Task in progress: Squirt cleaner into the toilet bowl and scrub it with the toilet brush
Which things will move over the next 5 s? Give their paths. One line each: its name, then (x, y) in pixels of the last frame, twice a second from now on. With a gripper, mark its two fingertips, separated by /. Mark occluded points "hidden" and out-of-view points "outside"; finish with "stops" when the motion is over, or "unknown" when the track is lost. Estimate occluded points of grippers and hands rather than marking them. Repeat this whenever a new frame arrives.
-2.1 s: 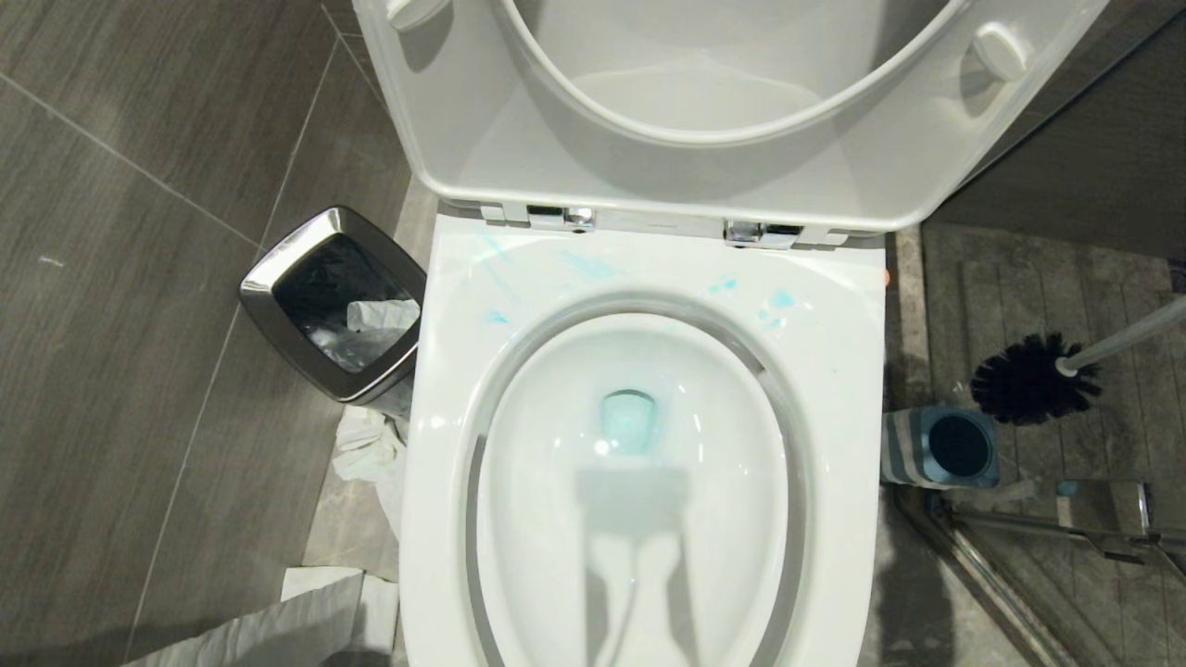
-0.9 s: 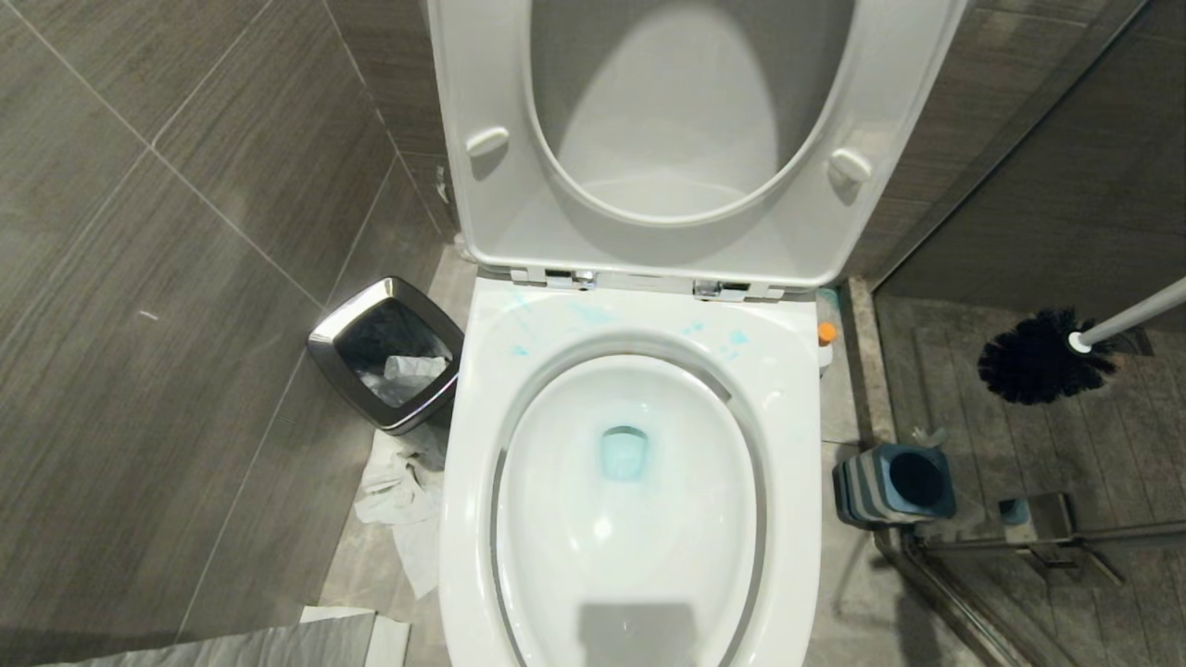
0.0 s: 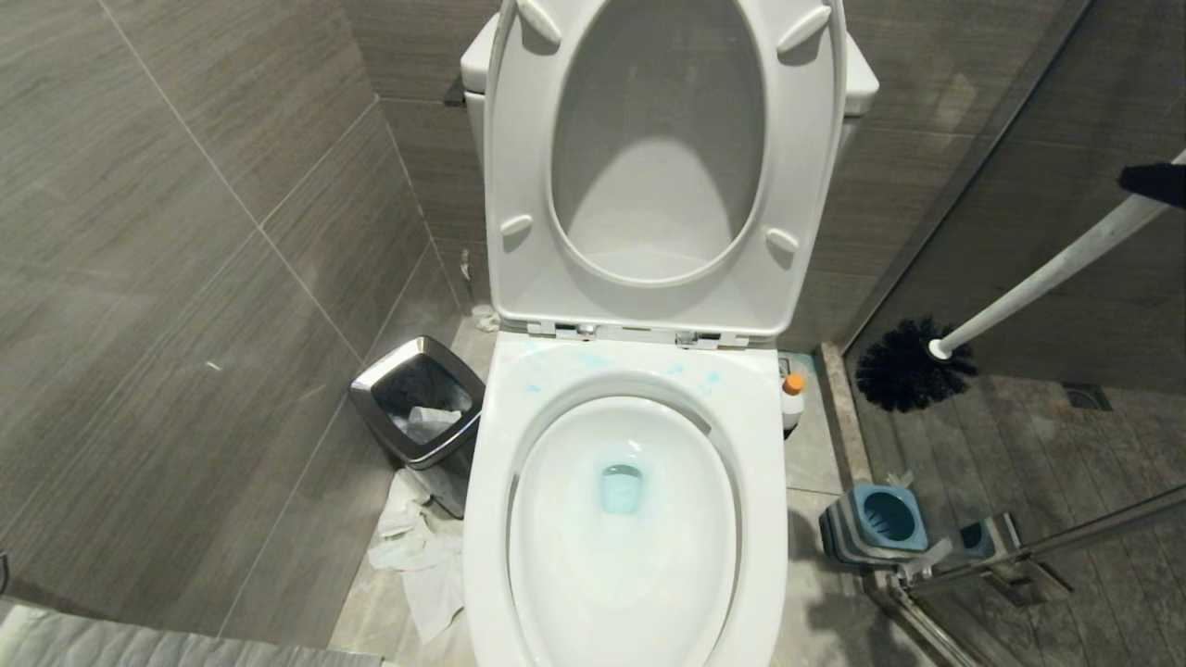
toilet brush with white handle and black bristles: (1015, 300) (879, 259) (779, 294) (696, 368) (634, 427) (631, 433) (634, 424) (633, 428) (632, 433) (644, 422) (632, 441)
robot's right gripper: (1150, 169)/(1169, 169) (939, 170)/(960, 169) (729, 264)/(746, 262) (648, 342)/(662, 341) (639, 377)/(650, 376) (633, 408)/(643, 407) (641, 367)/(653, 366) (637, 393)/(648, 393) (635, 404)/(646, 403) (656, 366)/(669, 365) (641, 413)/(652, 412)

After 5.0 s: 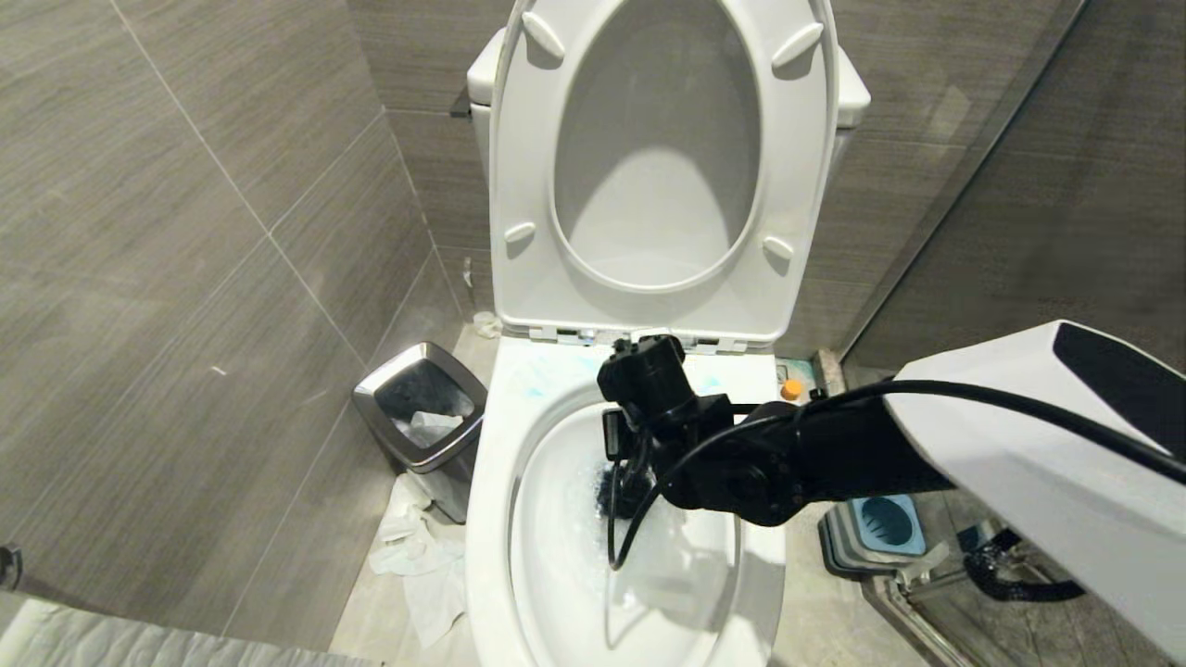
toilet brush with white handle and black bristles: (632, 441) (638, 406) (668, 348) (700, 284) (724, 253) (784, 247) (874, 250) (984, 259) (1024, 302) (1022, 380) (1006, 429)
robot's right gripper: (641, 413)/(652, 412) (639, 392)/(651, 391) (669, 327)/(684, 326) (707, 255)/(724, 254) (722, 216)/(740, 215) (771, 220)/(790, 218) (889, 185)/(909, 183) (1027, 188)/(1048, 188) (1081, 235)/(1100, 234) (1090, 336)/(1107, 337) (1050, 395)/(1065, 397)

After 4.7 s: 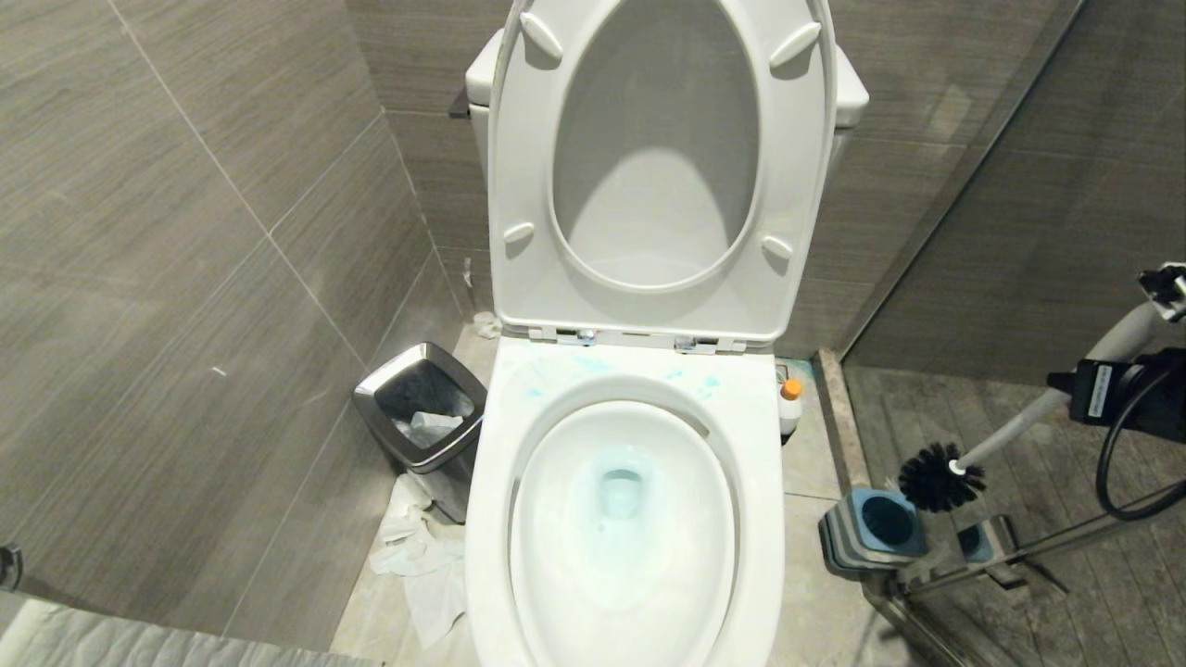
toilet brush with white handle and black bristles: (1019, 419) (995, 438) (970, 457) (950, 470) (938, 481) (933, 486) stops
robot's right gripper: (1073, 380)/(1089, 381) (1032, 413)/(1047, 415) (1010, 427)/(1023, 428) (987, 443)/(1000, 445) (972, 461)/(984, 462) (956, 472)/(990, 476) (947, 483)/(1016, 490) (970, 489)/(1060, 496) (998, 430)/(1102, 423) (1070, 400)/(1127, 393) (1164, 412)/(1166, 412)

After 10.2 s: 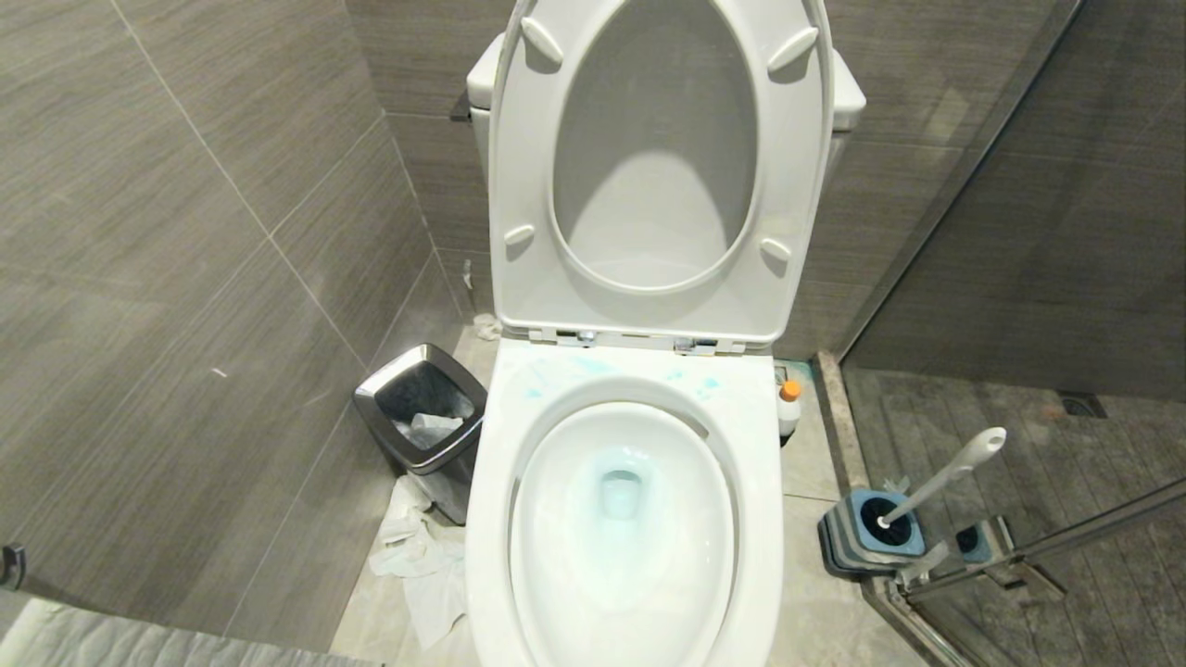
toilet brush with white handle and black bristles: (930, 487) (930, 487) (930, 487) (930, 487) (930, 487) (930, 487) (930, 487) (931, 487) (931, 486) (938, 480) (962, 463)
robot's left gripper: outside outside outside outside outside outside outside outside (267, 48)/(270, 48) (253, 33)/(256, 33) outside

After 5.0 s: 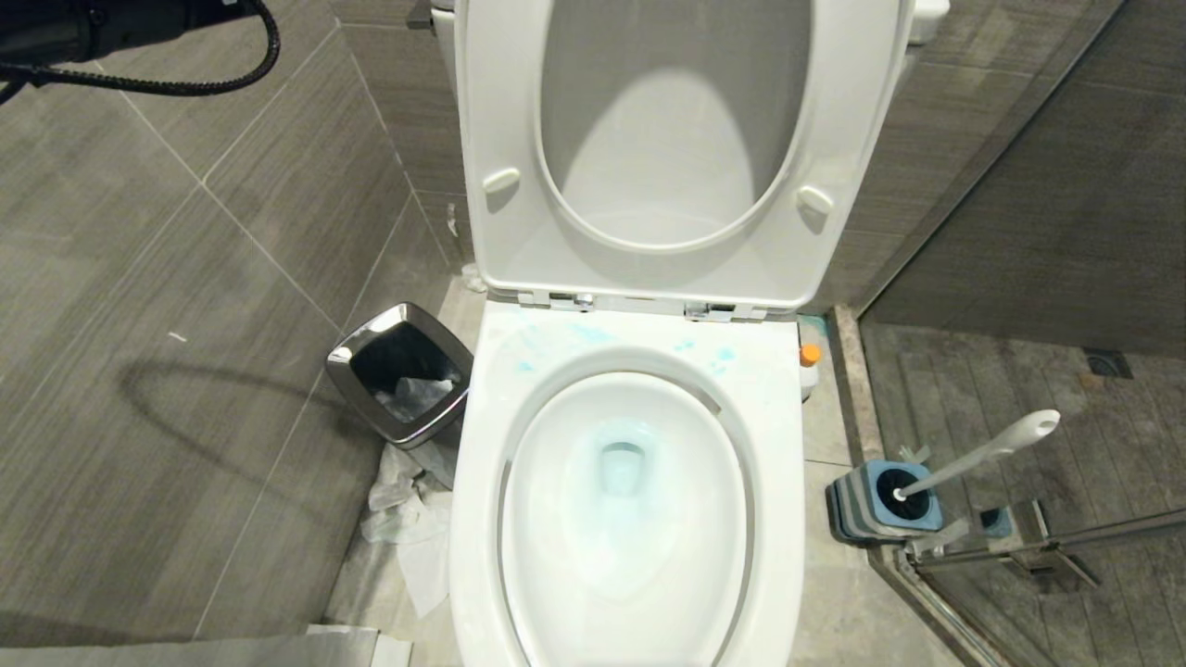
toilet brush with white handle and black bristles: (962, 463) (991, 450) (1008, 443) stops

